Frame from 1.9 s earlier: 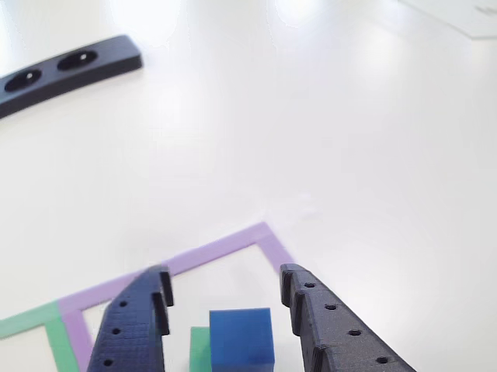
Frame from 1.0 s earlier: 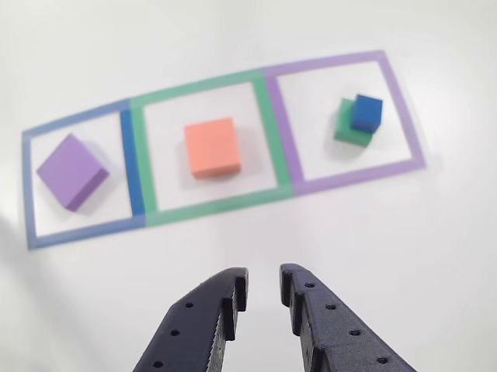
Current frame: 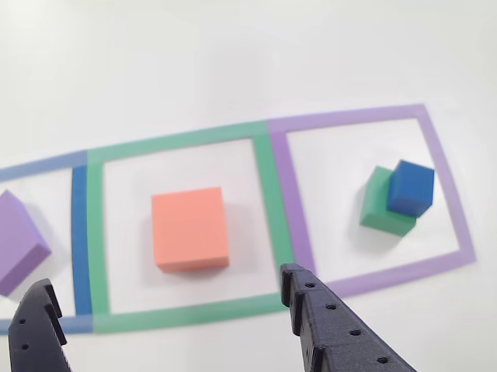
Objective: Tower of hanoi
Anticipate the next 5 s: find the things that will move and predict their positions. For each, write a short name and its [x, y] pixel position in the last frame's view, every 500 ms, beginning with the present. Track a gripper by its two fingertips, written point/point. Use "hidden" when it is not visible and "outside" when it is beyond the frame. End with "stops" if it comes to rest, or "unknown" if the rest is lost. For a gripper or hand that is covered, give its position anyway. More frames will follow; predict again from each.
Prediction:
orange block: [190, 230] [173, 282] [160, 279] [166, 273] [182, 281] [194, 285] [204, 282] [208, 278] stops
small blue cube: [411, 189] [443, 218] [462, 206] [486, 198] [495, 205] hidden hidden hidden hidden [483, 306] [441, 248]
green cube: [390, 202] [418, 242] [436, 237] [460, 233] [487, 241] [495, 242] [495, 237] [495, 234] [495, 238] [472, 289] [418, 257]
black robot gripper: [45, 281]/[287, 266] [28, 285]/[287, 266] [24, 286]/[287, 266] [24, 286]/[287, 266] [24, 286]/[287, 266] [26, 285]/[287, 266] [39, 282]/[287, 266] [99, 270]/[287, 266] [122, 268]/[289, 266] [131, 267]/[290, 266] [131, 267]/[290, 266]

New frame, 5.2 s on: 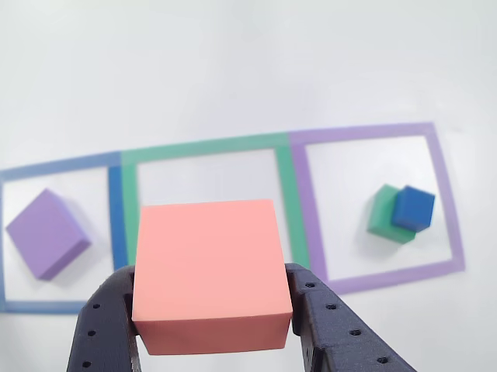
small blue cube: [413, 209] [464, 234] [493, 249] hidden hidden hidden hidden hidden hidden hidden hidden
green cube: [394, 215] [447, 237] [476, 250] hidden hidden hidden hidden hidden hidden hidden hidden

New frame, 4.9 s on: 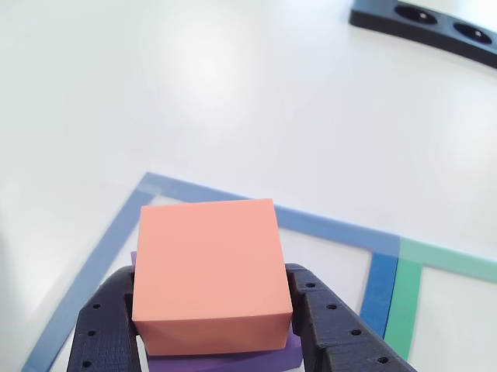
orange block: [212, 278] [212, 293] [204, 348] [132, 216] [65, 198] [15, 235] hidden hidden hidden hidden hidden
small blue cube: hidden hidden hidden [494, 280] [370, 167] [279, 129] [222, 174] [180, 244] [161, 265] [191, 284] [194, 291]
green cube: hidden hidden hidden [474, 281] [356, 174] [271, 139] [215, 191] [175, 270] [157, 296] [183, 317] [185, 327]
black robot gripper: [131, 267]/[290, 266] [89, 272]/[287, 266] [163, 267]/[287, 266] [241, 270]/[287, 266] [241, 270]/[287, 266] [216, 268]/[287, 266] [148, 270]/[287, 266] [78, 274]/[287, 266] [74, 274]/[287, 266] [79, 274]/[287, 266] [111, 270]/[287, 266]

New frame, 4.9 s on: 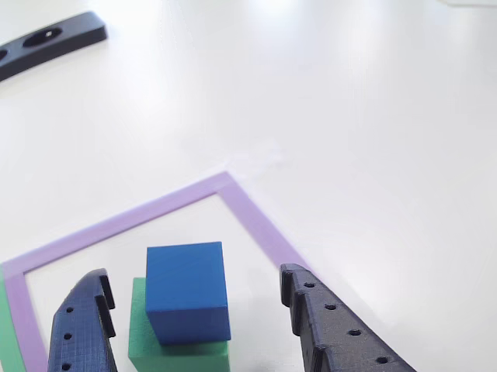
orange block: hidden hidden hidden hidden hidden [34, 183] [36, 173] [21, 224] [0, 298] hidden hidden
small blue cube: [188, 294] [221, 282] [243, 282] [243, 282] [243, 282] [243, 282] [243, 282] [243, 282] [243, 282] [243, 282] [240, 301]
green cube: [179, 329] [207, 319] [207, 322] [219, 312] [272, 232] [340, 140] [381, 150] [435, 208] [487, 279] [495, 270] [495, 264]
black robot gripper: [100, 270]/[287, 266] [154, 267]/[287, 266] [196, 267]/[290, 266] [196, 267]/[290, 266] [196, 267]/[290, 266] [196, 267]/[290, 266] [196, 267]/[290, 266] [196, 267]/[290, 266] [196, 267]/[290, 266] [196, 267]/[290, 266] [182, 266]/[287, 266]

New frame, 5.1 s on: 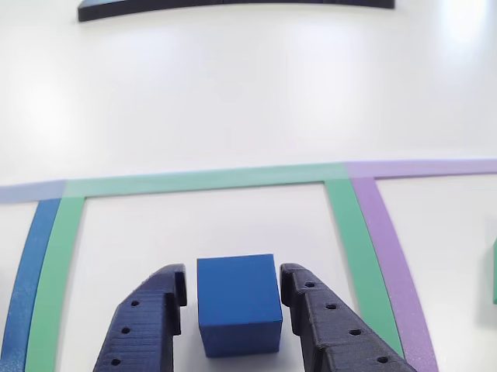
small blue cube: [239, 305] [199, 281] [158, 257] [122, 240] [88, 228] hidden hidden hidden hidden hidden hidden
green cube: [495, 263] [437, 235] [378, 208] [308, 179] [230, 149] [172, 170] [139, 222] [159, 251] [165, 273] [188, 282] [212, 291]
black robot gripper: [179, 266]/[287, 266] [205, 267]/[287, 266] [231, 269]/[287, 266] [217, 269]/[287, 266] [177, 267]/[287, 266] [123, 270]/[287, 266] [71, 275]/[287, 266] [61, 277]/[287, 266] [66, 277]/[287, 266] [104, 273]/[288, 266] [141, 269]/[289, 266]

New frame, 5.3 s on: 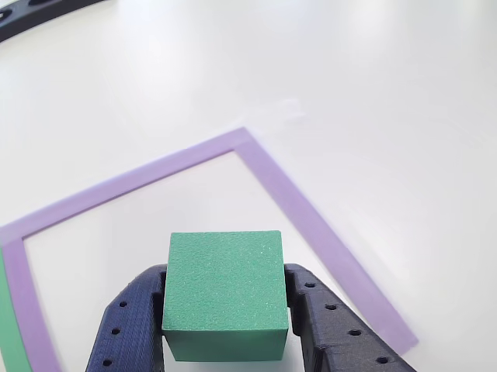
orange block: hidden hidden [18, 202] [78, 191] [139, 179] [186, 254] [203, 296] [217, 325] [221, 328] [220, 341] [220, 347]
small blue cube: hidden hidden [173, 175] [257, 205] [340, 235] [432, 342] [481, 370] hidden hidden hidden hidden
green cube: [226, 296] [226, 296] [226, 296] [226, 296] [226, 296] [226, 296] [226, 296] [226, 296] [226, 298] [224, 308] [224, 313]
black robot gripper: [163, 267]/[290, 266] [163, 267]/[290, 266] [163, 267]/[290, 266] [163, 267]/[290, 266] [163, 267]/[290, 266] [163, 267]/[290, 266] [163, 267]/[290, 266] [163, 267]/[290, 266] [159, 267]/[289, 266] [142, 267]/[288, 266] [132, 267]/[287, 266]

